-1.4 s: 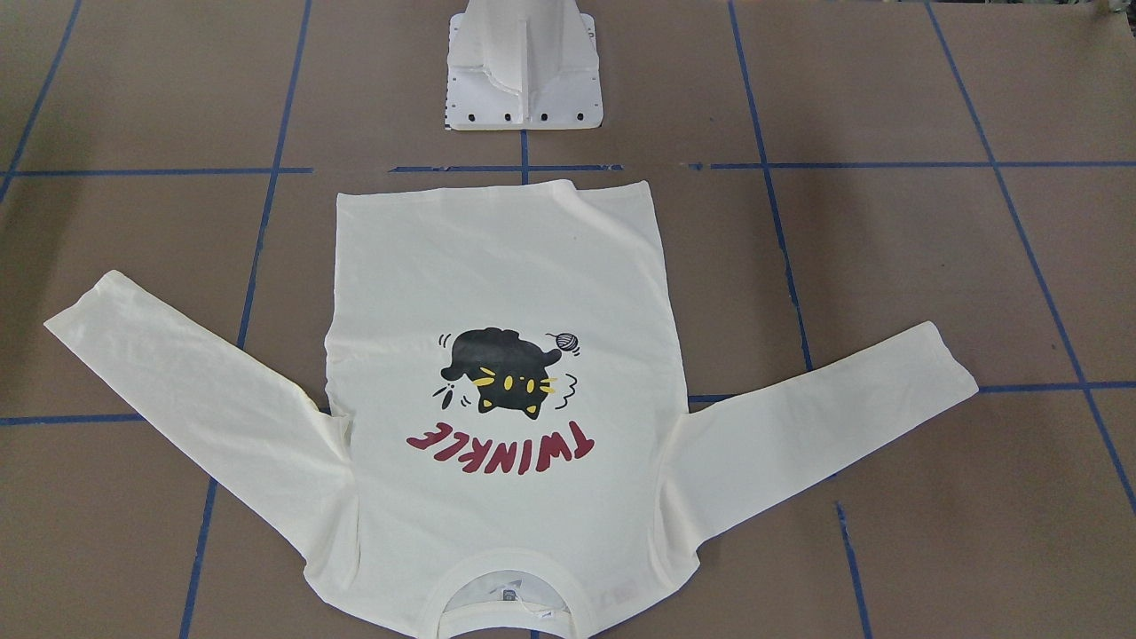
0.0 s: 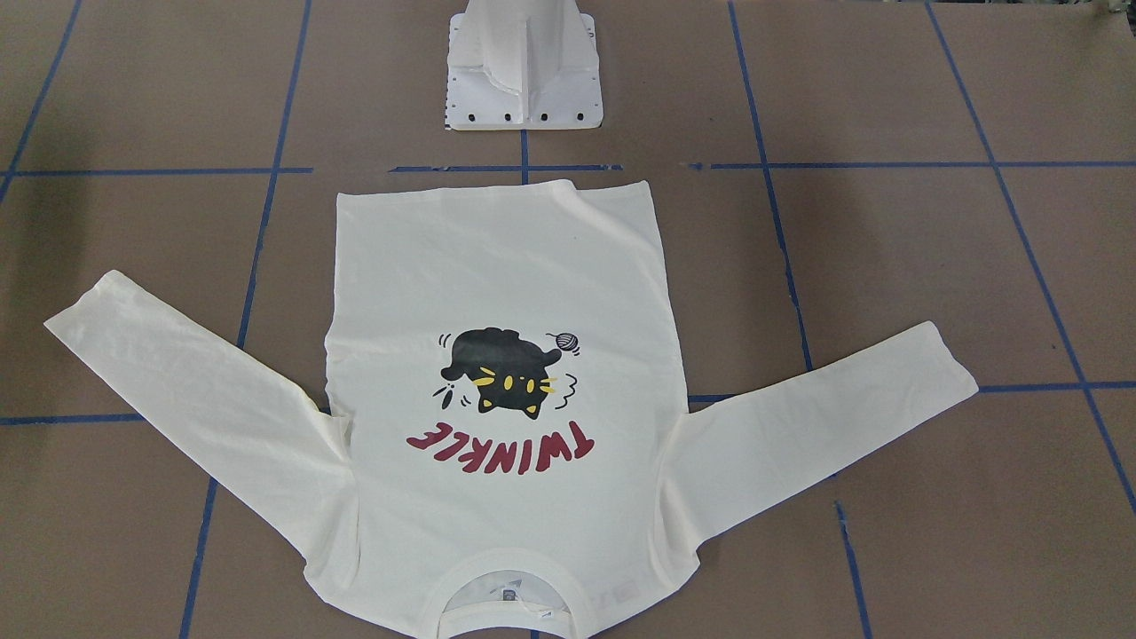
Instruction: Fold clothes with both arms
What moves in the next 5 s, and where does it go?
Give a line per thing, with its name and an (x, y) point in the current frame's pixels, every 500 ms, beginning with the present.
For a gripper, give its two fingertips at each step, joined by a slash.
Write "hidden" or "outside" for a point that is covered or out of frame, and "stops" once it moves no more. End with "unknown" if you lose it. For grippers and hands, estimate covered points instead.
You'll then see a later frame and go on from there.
white long-sleeve shirt: (508, 412) (508, 412) (508, 412) (508, 412) (508, 412) (508, 412) (508, 412) (510, 413) (516, 414) (524, 416) (531, 417)
robot's right gripper: outside (64, 301)/outside (102, 301)/(40, 308) (102, 306)/(40, 311) (107, 306)/(54, 311) (109, 307)/(70, 311) (105, 313)/(103, 314) (123, 327)/(121, 327) (203, 392)/(201, 392) (400, 414)/(398, 414) (565, 337)/(562, 338)

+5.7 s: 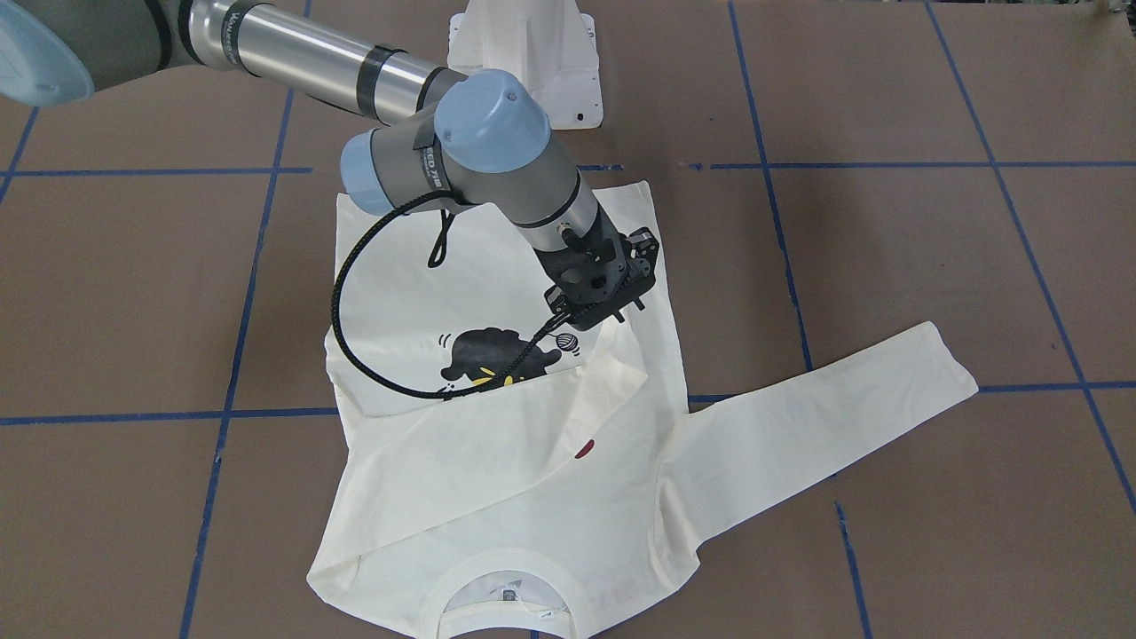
robot's left gripper: outside outside outside/(1083, 285) (1047, 309)/(987, 312) (1003, 342)/(947, 347) (992, 359)/(936, 364) (984, 358)/(929, 364) (983, 359)/(930, 365) (973, 364)/(934, 368) (961, 367)/(937, 369) (946, 369)/(945, 369)
robot's right gripper: (636, 308)/(627, 314) (699, 300)/(639, 327) (590, 324)/(518, 335) (336, 349)/(259, 360) (208, 342)/(129, 351) (192, 338)/(114, 346) stops

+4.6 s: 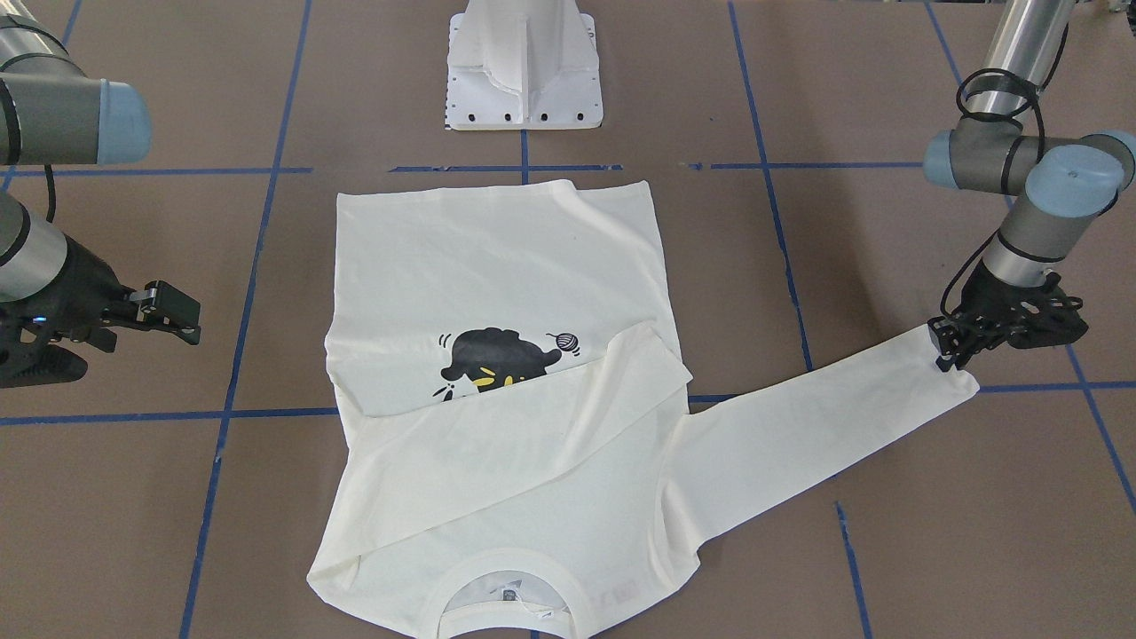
white long-sleeve shirt: (531, 417) (531, 417) (531, 417) (522, 416) (514, 414) (509, 412) stops
robot's left gripper: (957, 368)/(939, 370) (945, 370)/(943, 370) (909, 384)/(908, 384) (776, 389)/(775, 389) (493, 344)/(491, 344) (375, 348)/(374, 348) (339, 340)/(333, 341) (399, 316)/(338, 310) (549, 279)/(483, 268) (651, 225)/(584, 210) (662, 219)/(595, 204)
robot's right gripper: (195, 338)/(118, 345) (194, 337)/(117, 345) (158, 331)/(81, 335) (83, 308)/(5, 310) (58, 305)/outside (59, 308)/outside (65, 312)/outside (130, 314)/(55, 317) (276, 283)/(213, 283) (362, 220)/(305, 217) (378, 207)/(323, 204)

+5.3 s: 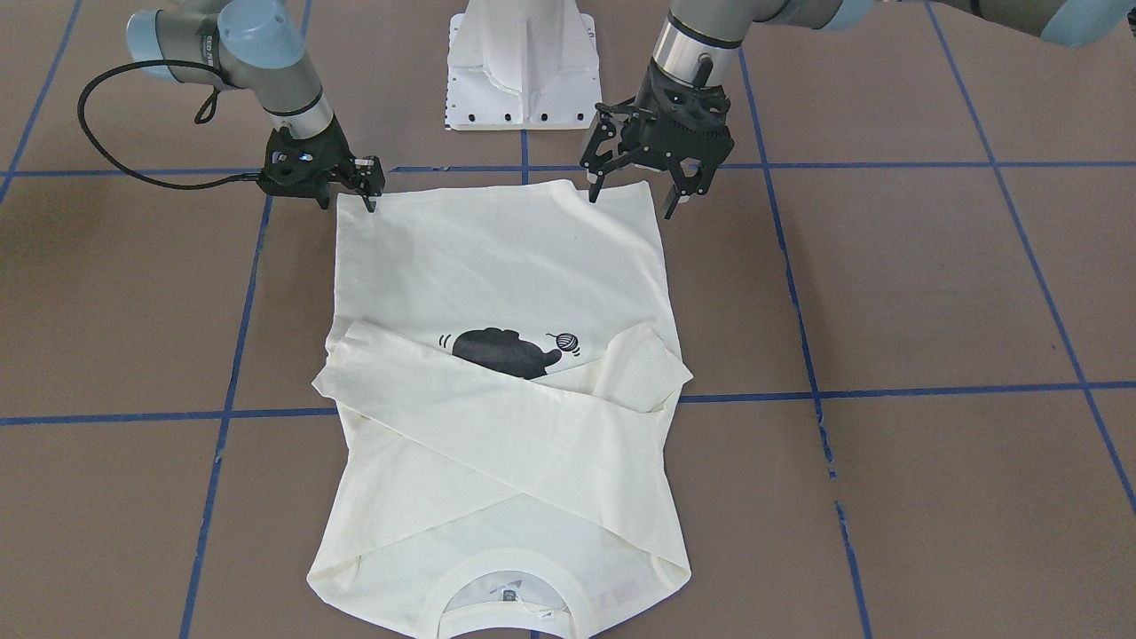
white long-sleeve shirt: (502, 410) (502, 410) (502, 410) (502, 410) (502, 410) (502, 410) (502, 410) (502, 410) (500, 375) (497, 333) (498, 306)
robot's left gripper: (661, 217)/(594, 201) (661, 216)/(594, 200) (684, 218)/(621, 210) (673, 188)/(624, 195) (661, 182)/(621, 192) (658, 186)/(628, 193) (656, 188)/(631, 195) (643, 191)/(642, 191) (648, 168)/(647, 168) (656, 113)/(655, 113) (647, 68)/(646, 68)
robot's right gripper: (374, 208)/(326, 205) (356, 207)/(351, 206) (360, 198)/(359, 198) (365, 193)/(363, 193) (367, 194)/(365, 194) (366, 194)/(364, 194) (364, 195)/(363, 195) (363, 196)/(362, 196) (352, 187)/(350, 187) (322, 118)/(320, 118) (332, 85)/(330, 85)

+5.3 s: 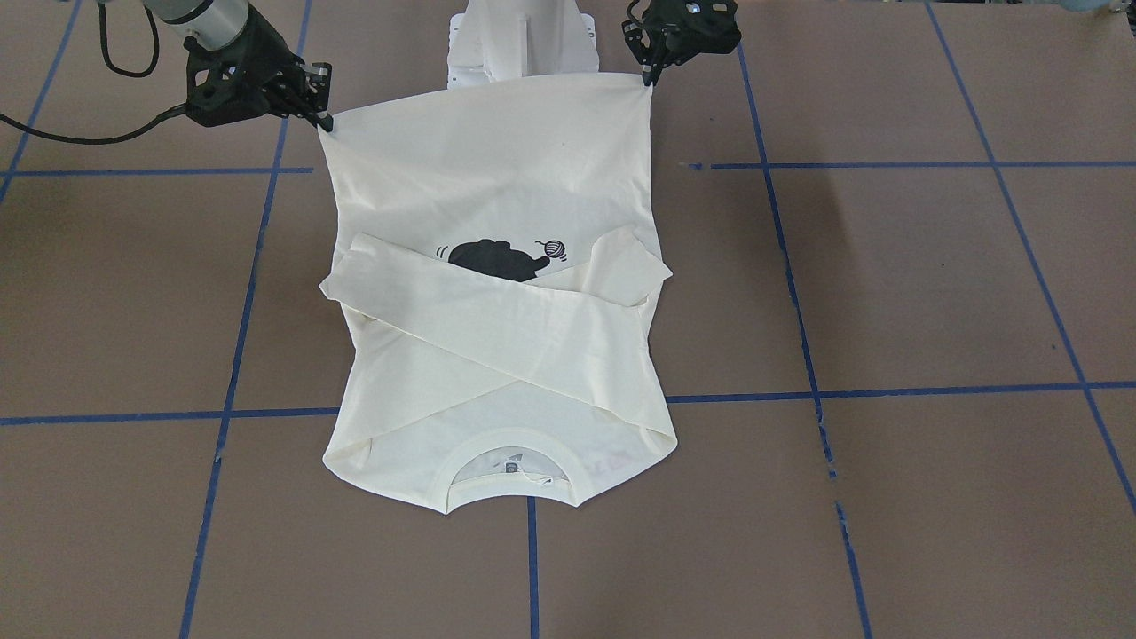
white long-sleeve shirt: (499, 289) (501, 332) (504, 374) (503, 379) (503, 383) (502, 385) (502, 385) (502, 385) (502, 385) (501, 384) (492, 373)
robot's left gripper: (649, 87)/(648, 87) (678, 167)/(677, 167) (695, 282)/(694, 282) (703, 365)/(702, 365) (715, 409)/(715, 410) (707, 417)/(706, 417) (702, 416)/(696, 418) (720, 394)/(664, 409) (716, 379)/(653, 394) stops
robot's right gripper: (330, 129)/(328, 129) (303, 233)/(301, 233) (303, 349)/(302, 348) (315, 433)/(314, 433) (304, 466)/(302, 466) (312, 468)/(310, 468) (321, 469)/(305, 465) (351, 405)/(292, 398) (357, 325)/(300, 319) (360, 306)/(313, 303) (345, 287)/(341, 287)

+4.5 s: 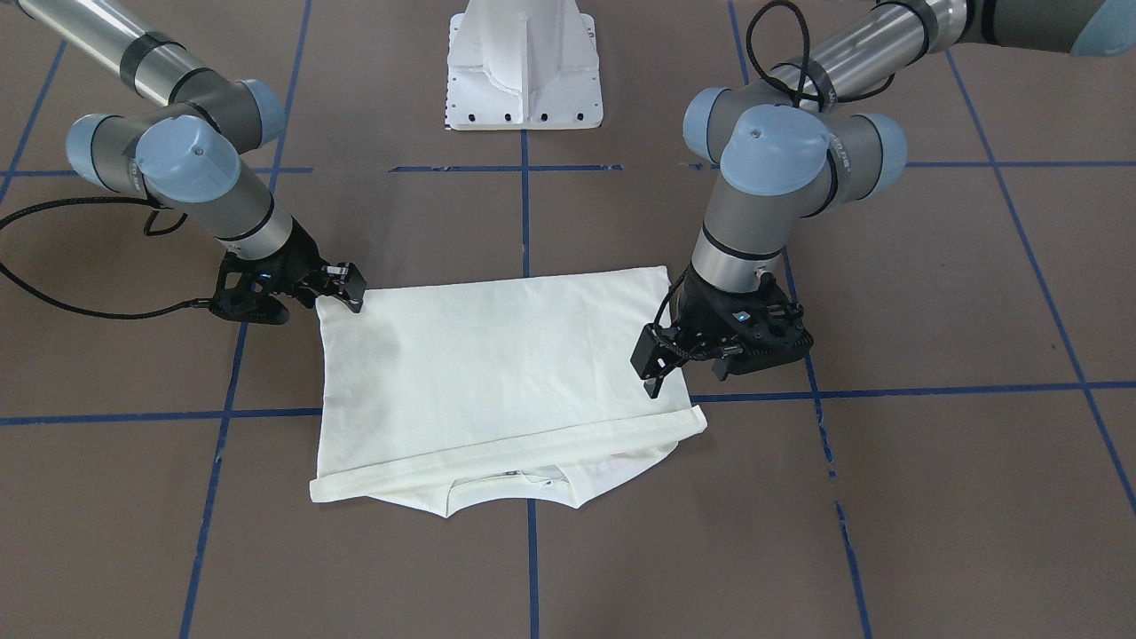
white long-sleeve shirt: (502, 385) (492, 374) (459, 321) (408, 236) (399, 222) (399, 222) (399, 222) (403, 225) (437, 255) (465, 292) (482, 340)
robot's left gripper: (715, 378)/(651, 392) (714, 377)/(651, 392) (705, 369)/(641, 382) (674, 342)/(611, 350) (634, 258)/(579, 267) (596, 204)/(551, 217) (584, 218)/(544, 229) (565, 235)/(545, 240) (573, 261)/(570, 262) (605, 383)/(601, 384) (591, 491)/(586, 492)
robot's right gripper: (360, 307)/(310, 303) (346, 290)/(340, 290) (344, 175)/(341, 175) (358, 60)/(346, 63) (383, 87)/(333, 99) (378, 124)/(323, 139) (378, 141)/(323, 154) (377, 144)/(322, 156) (376, 148)/(321, 160) (373, 159)/(318, 170) (382, 178)/(326, 188)

